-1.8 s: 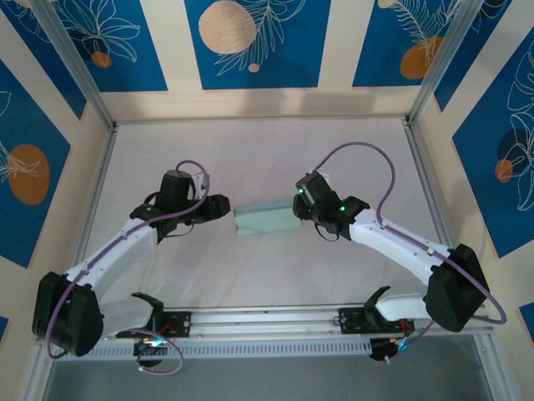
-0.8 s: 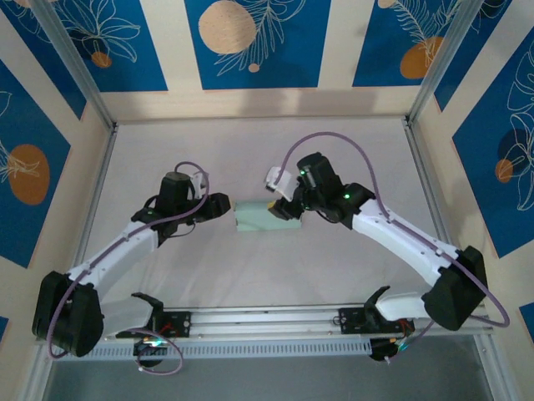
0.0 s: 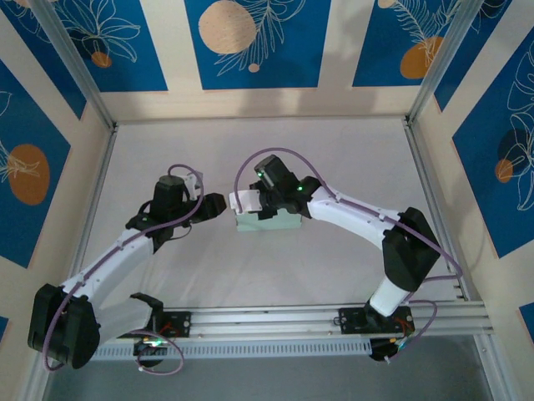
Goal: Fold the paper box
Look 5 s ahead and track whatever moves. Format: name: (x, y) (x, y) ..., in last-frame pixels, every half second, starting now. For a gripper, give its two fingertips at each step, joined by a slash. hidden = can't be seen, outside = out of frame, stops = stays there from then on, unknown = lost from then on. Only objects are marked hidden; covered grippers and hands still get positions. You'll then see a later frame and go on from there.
mint green paper box: (268, 216) (266, 216) (265, 216) (270, 217) (275, 218) (274, 218) (274, 218) (275, 217) (278, 216) stops
robot's left gripper: (215, 204)/(225, 201) (222, 206)/(231, 201) (215, 210)/(226, 203) (218, 225)/(229, 223) (225, 218)/(242, 231) (244, 214)/(258, 234) (251, 217)/(258, 227) (250, 217)/(257, 226) (236, 200)/(248, 212) (217, 193)/(224, 193) (235, 212)/(241, 210)
robot's right gripper: (248, 205)/(247, 200) (244, 201)/(244, 200) (245, 201)/(245, 201) (249, 204)/(249, 203) (257, 206)/(257, 205) (258, 210)/(258, 210) (258, 212)/(258, 212) (258, 213)/(258, 212) (261, 208)/(261, 207) (261, 204)/(261, 204) (263, 203)/(263, 202)

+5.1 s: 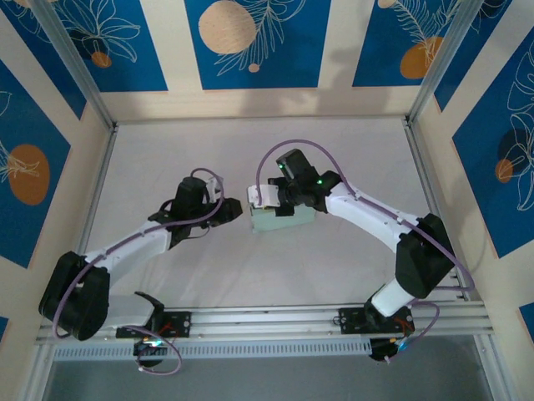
robot's left gripper: (238, 210)/(243, 208) (240, 207)/(246, 204) (232, 207)/(238, 203) (233, 206)/(239, 202) (234, 206)/(240, 202) (236, 206)/(241, 202) (234, 205)/(240, 200) (243, 201)/(248, 195) (246, 199)/(250, 193) (246, 201)/(251, 195) (242, 209)/(249, 204)
robot's right gripper: (263, 203)/(263, 202) (262, 201)/(262, 200) (270, 203)/(269, 184) (271, 215)/(271, 192) (274, 223)/(274, 201) (274, 219)/(274, 205) (271, 215)/(272, 207) stops

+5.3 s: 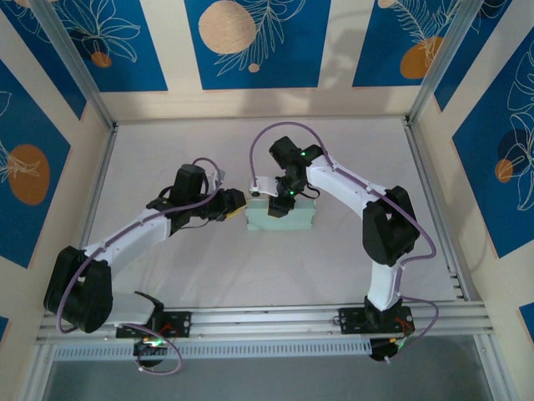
mint green paper box: (280, 214) (280, 214) (281, 213) (281, 212) (281, 212) (281, 212) (280, 212) (276, 203) (278, 209) (280, 217) (279, 221)
robot's left gripper: (242, 208)/(249, 203) (236, 199)/(244, 195) (241, 201)/(249, 196) (245, 201)/(252, 196) (246, 200)/(253, 195) (248, 202)/(253, 198) (246, 203)/(251, 200) (241, 204)/(246, 200) (224, 200)/(230, 195) (222, 193)/(228, 188) (237, 205)/(243, 200)
robot's right gripper: (271, 214)/(271, 205) (271, 213)/(271, 204) (271, 213)/(271, 204) (271, 213)/(272, 204) (271, 212)/(272, 203) (271, 212)/(271, 204) (271, 212)/(271, 205) (268, 206)/(268, 199) (268, 202)/(269, 196) (271, 219)/(271, 213) (270, 220)/(270, 214)

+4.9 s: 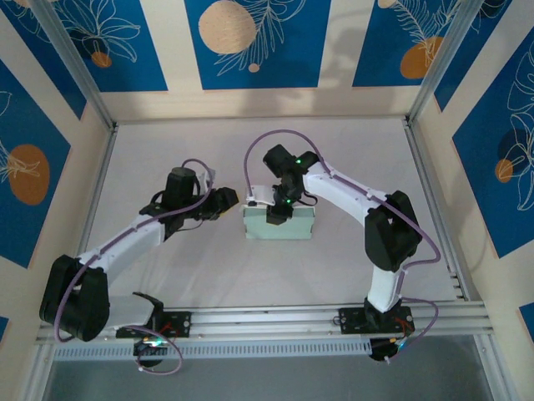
robot's left gripper: (234, 205)/(241, 200) (243, 206)/(248, 201) (242, 208)/(249, 202) (240, 203)/(247, 198) stops
robot's right gripper: (270, 221)/(270, 215) (270, 219)/(270, 213) (270, 219)/(270, 213) (270, 219)/(270, 213) (270, 218)/(270, 212) (271, 216)/(272, 210) (271, 216)/(271, 210) (270, 216)/(270, 210) (270, 217)/(270, 211) (270, 217)/(271, 208) (267, 219)/(269, 204)

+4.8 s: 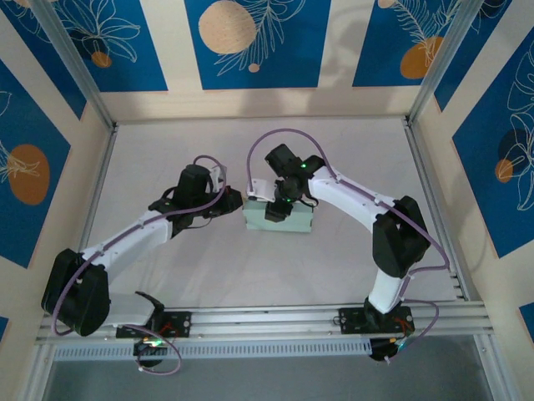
robot's right gripper: (268, 216)/(270, 204) (263, 206)/(267, 191) (297, 206)/(306, 199) (320, 214)/(329, 210) (317, 211)/(318, 211) (315, 208)/(316, 207) (310, 209)/(311, 209) (311, 209)/(312, 209) (313, 217)/(316, 216) (309, 211)/(324, 209) (310, 207)/(322, 209)

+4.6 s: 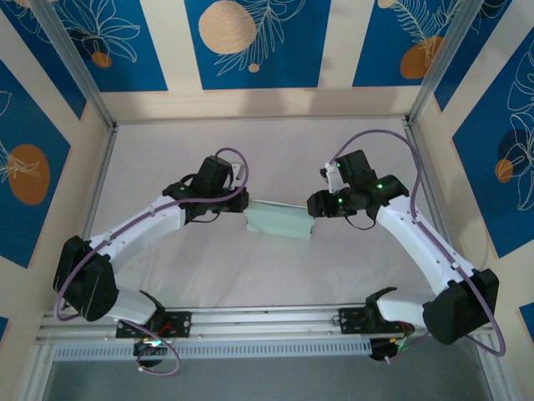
robot's right gripper: (310, 209)/(324, 208) (309, 209)/(320, 211) (306, 212)/(317, 213) (306, 211)/(316, 213) (308, 207)/(320, 209) (314, 209)/(324, 213) (313, 211)/(325, 214) (318, 200)/(327, 205) (313, 206)/(322, 208) (281, 193)/(297, 180) (264, 218)/(271, 197)

